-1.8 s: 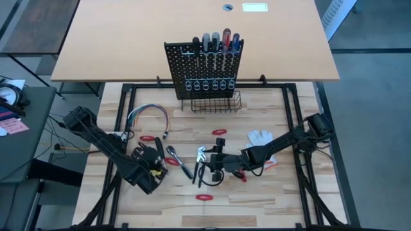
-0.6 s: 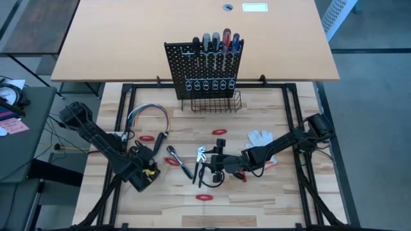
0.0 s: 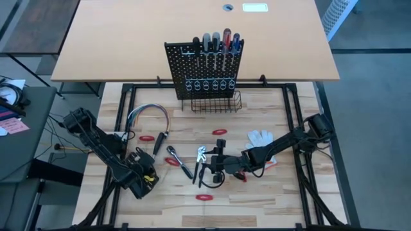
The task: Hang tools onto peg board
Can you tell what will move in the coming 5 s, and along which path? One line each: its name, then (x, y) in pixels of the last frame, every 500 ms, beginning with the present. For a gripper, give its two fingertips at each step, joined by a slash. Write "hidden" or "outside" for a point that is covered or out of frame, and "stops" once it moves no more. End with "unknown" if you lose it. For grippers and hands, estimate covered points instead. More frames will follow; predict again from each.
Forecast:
black-handled screwdriver: (157, 146) (163, 149) (166, 134) (168, 123) (170, 115) (187, 126) (197, 112) (194, 72) (194, 45) (190, 41) (188, 40)
red T-handle hex key: (146, 141) (146, 141) (139, 137) stops
left gripper: (152, 159)/(154, 160) (151, 160)/(153, 162) (153, 150)/(155, 151) (158, 138)/(160, 140) (162, 131)/(164, 133) (174, 138)/(176, 140) (187, 123)/(189, 126) (191, 88)/(193, 90) (193, 67)/(196, 68) (190, 64)/(193, 65) (188, 63)/(190, 64)

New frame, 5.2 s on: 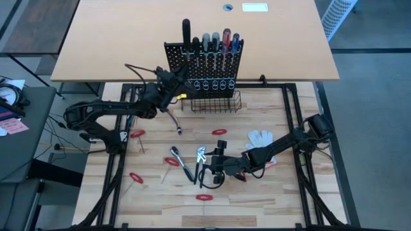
left gripper: (186, 61)/(189, 62) (186, 63)/(189, 65) (186, 68)/(190, 70) (182, 74)/(190, 78) (179, 89)/(188, 95) (183, 83)/(189, 88) (189, 71)/(193, 74) (192, 81)/(194, 83) (183, 68)/(185, 70) (183, 70)/(186, 72) (188, 68)/(191, 71)

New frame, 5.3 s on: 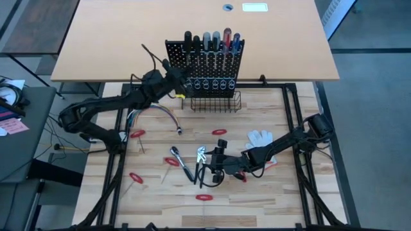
black-handled pliers: (200, 165) (200, 165) (200, 165) (199, 165) (198, 165) (198, 165) (199, 165) (203, 164) (205, 164) (206, 164) (209, 163)
left gripper: (191, 67)/(193, 69) (185, 91)/(187, 94) (178, 126)/(179, 128) (174, 149)/(175, 151) (175, 154)/(176, 156) (177, 160)/(177, 162) stops
right gripper: (202, 164)/(204, 153) (204, 165)/(205, 155) (213, 172)/(217, 160) (216, 175)/(221, 163) (208, 175)/(215, 163) (200, 174)/(209, 162) (198, 173)/(208, 161) (201, 172)/(210, 161) (202, 172)/(211, 160) (204, 171)/(212, 160) (208, 170)/(214, 158)

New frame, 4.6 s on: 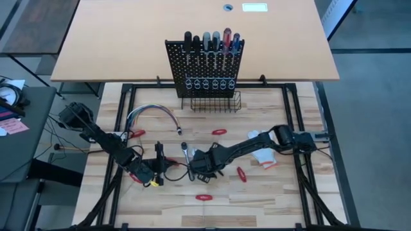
black-handled pliers: (206, 164) (210, 162) (209, 163) (209, 162) (209, 162) (210, 162) (210, 161) (210, 160) (209, 160) (208, 156) (208, 135)
right gripper: (205, 171)/(213, 160) (209, 170)/(215, 157) (210, 171)/(214, 157) (210, 170)/(214, 157) (209, 169)/(212, 157) (209, 166)/(211, 157) (210, 165)/(211, 157) (211, 164)/(211, 157) (210, 163)/(211, 157) (209, 159)/(210, 152) (208, 139)/(211, 132)

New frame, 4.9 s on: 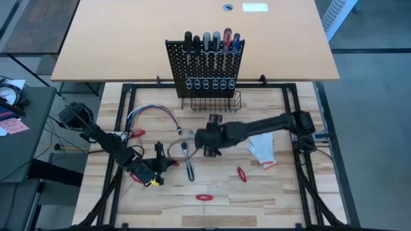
black-handled pliers: (207, 141) (211, 111) (212, 108) (212, 106) stops
ratchet wrench: (187, 161) (187, 161) (187, 161) (187, 161) (187, 161) (187, 161) (188, 161) (198, 158) (204, 155) (205, 152) (211, 138)
left gripper: (177, 161)/(177, 163) (177, 161)/(177, 163) (177, 161)/(177, 163) (177, 161)/(177, 163) (177, 161)/(177, 163) (177, 165)/(177, 168) (184, 167)/(182, 171) (201, 159)/(199, 164) (195, 160)/(194, 163) (179, 163)/(179, 166) (179, 163)/(179, 166)
right gripper: (207, 145)/(210, 139) (211, 114)/(213, 108) (211, 111)/(213, 105) (211, 110)/(213, 102) (211, 113)/(213, 102) (209, 135)/(211, 124) (211, 173)/(214, 162) (217, 177)/(223, 167) (215, 168)/(220, 161) (211, 157)/(214, 152) (214, 144)/(217, 140)

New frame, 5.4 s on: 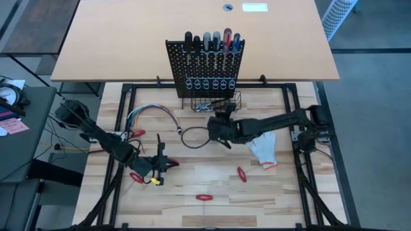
ratchet wrench: (217, 135) (230, 135) (240, 131) (237, 133) (231, 138) (218, 133) (212, 115) (215, 105) stops
right gripper: (216, 137)/(220, 133) (228, 137)/(232, 133) (239, 134)/(243, 130) (236, 135)/(239, 131) (230, 140)/(233, 136) (219, 135)/(221, 131) (215, 119)/(216, 114) (217, 108)/(218, 103) (216, 109)/(217, 104) (214, 110)/(216, 102) (213, 111)/(216, 101)

